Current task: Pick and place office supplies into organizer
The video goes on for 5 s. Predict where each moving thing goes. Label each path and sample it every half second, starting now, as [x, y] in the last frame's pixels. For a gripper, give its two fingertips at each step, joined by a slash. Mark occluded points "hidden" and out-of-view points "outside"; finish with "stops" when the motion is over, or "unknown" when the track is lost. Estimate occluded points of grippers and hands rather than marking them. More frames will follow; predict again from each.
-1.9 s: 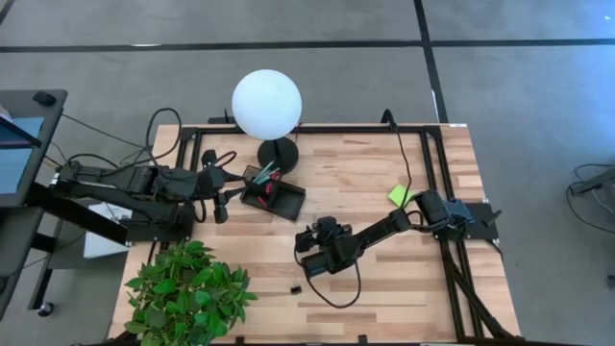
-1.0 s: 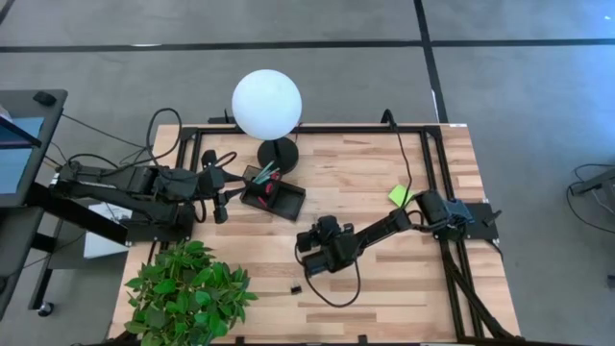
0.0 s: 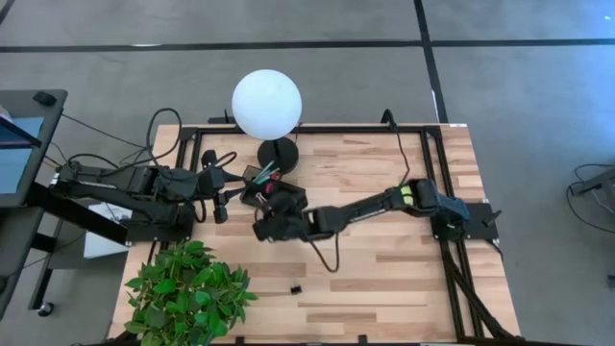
robot's right gripper: [262, 207]/[268, 203] [259, 204]/[265, 200] [259, 196]/[266, 191] [256, 198]/[267, 189] [274, 225]/[286, 216] [280, 254]/[292, 247] [284, 269]/[293, 264] [291, 279]/[295, 277] [285, 281]/[288, 278] [279, 303]/[282, 300] [289, 298]/[292, 296]

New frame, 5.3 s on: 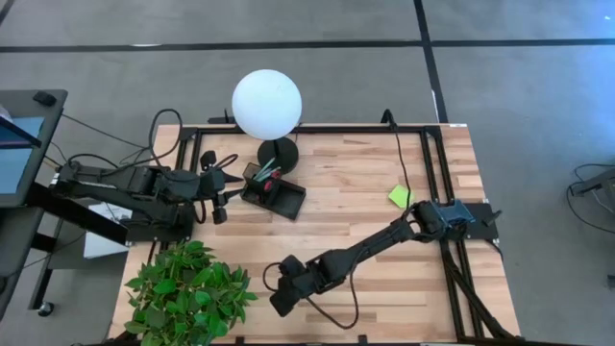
robot's right gripper: [285, 298]/[288, 295] [289, 309]/[289, 309] [290, 295]/[290, 295] [302, 276]/[302, 276] [308, 282]/[308, 282] [307, 296]/[308, 295] [295, 275]/[301, 272] [295, 255]/[301, 256] [301, 252]/[307, 254] [303, 251]/[314, 252] [305, 252]/[315, 254]

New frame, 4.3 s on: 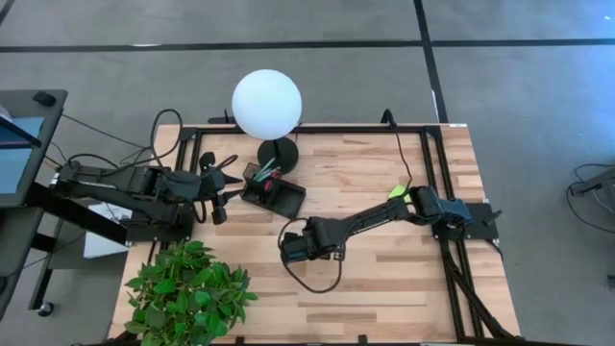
robot's right gripper: [304, 250]/[314, 252] [304, 252]/[314, 253] [303, 249]/[316, 252] [302, 249]/[316, 252] [301, 247]/[316, 251] [297, 240]/[310, 234] [299, 251]/[308, 238] [295, 248]/[301, 235] [293, 242]/[297, 228] [289, 244]/[289, 228] [293, 244]/[291, 229]

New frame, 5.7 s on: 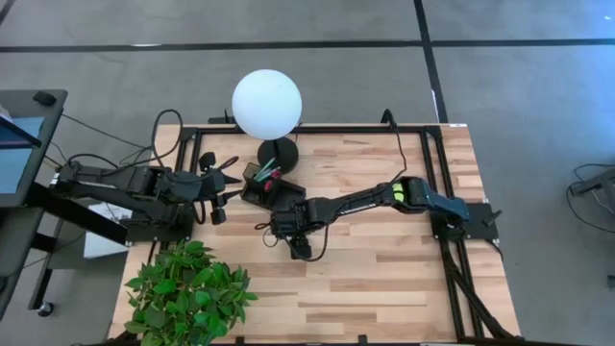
robot's right gripper: [293, 241]/[292, 226] [291, 244]/[290, 230] [292, 240]/[292, 232] [266, 233]/[268, 224] [246, 204]/[249, 196] [243, 189]/[246, 181] [249, 184]/[252, 173] [260, 207]/[263, 198] [347, 185]/[352, 178] [386, 196]/[392, 191] [395, 200]/[402, 194]

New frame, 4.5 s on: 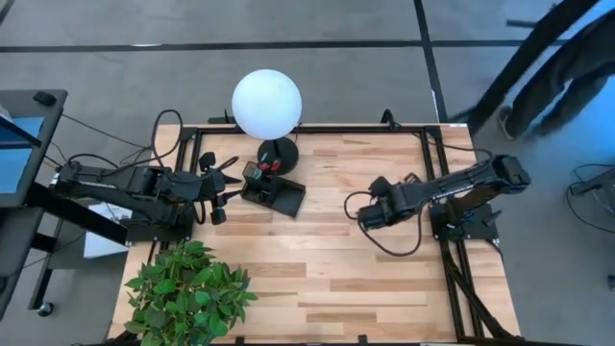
green sticky note pad: hidden hidden hidden [404, 194] [403, 191] [364, 186] [297, 189] [287, 189] stops
robot's left gripper: [243, 182]/[244, 190] [243, 182]/[244, 190] [243, 182]/[244, 190] [243, 182]/[244, 190] [243, 182]/[244, 190] [243, 182]/[244, 190] [243, 182]/[244, 190] [243, 182]/[244, 190] [243, 182]/[244, 190] [243, 182]/[244, 190] [198, 179]/[197, 187]
robot's right gripper: [386, 196]/[392, 191] [395, 200]/[402, 194] [393, 204]/[403, 196] [398, 197]/[405, 189] [399, 191]/[399, 191] [366, 189]/[366, 189] [299, 193]/[299, 193] [293, 193]/[293, 193] [290, 193]/[293, 190] [301, 187]/[304, 180] [381, 175]/[385, 168]

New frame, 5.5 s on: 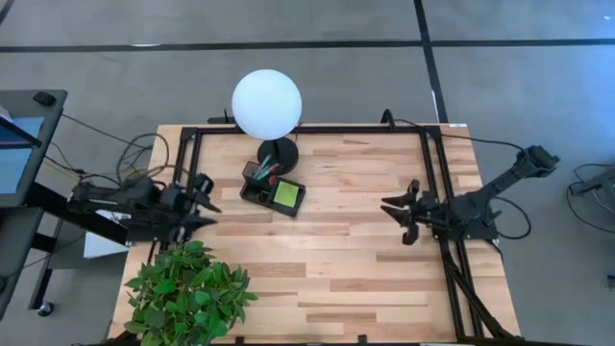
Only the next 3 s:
robot's left gripper: [221, 208]/[217, 217] [229, 213]/[226, 221] [238, 219]/[236, 227] stops

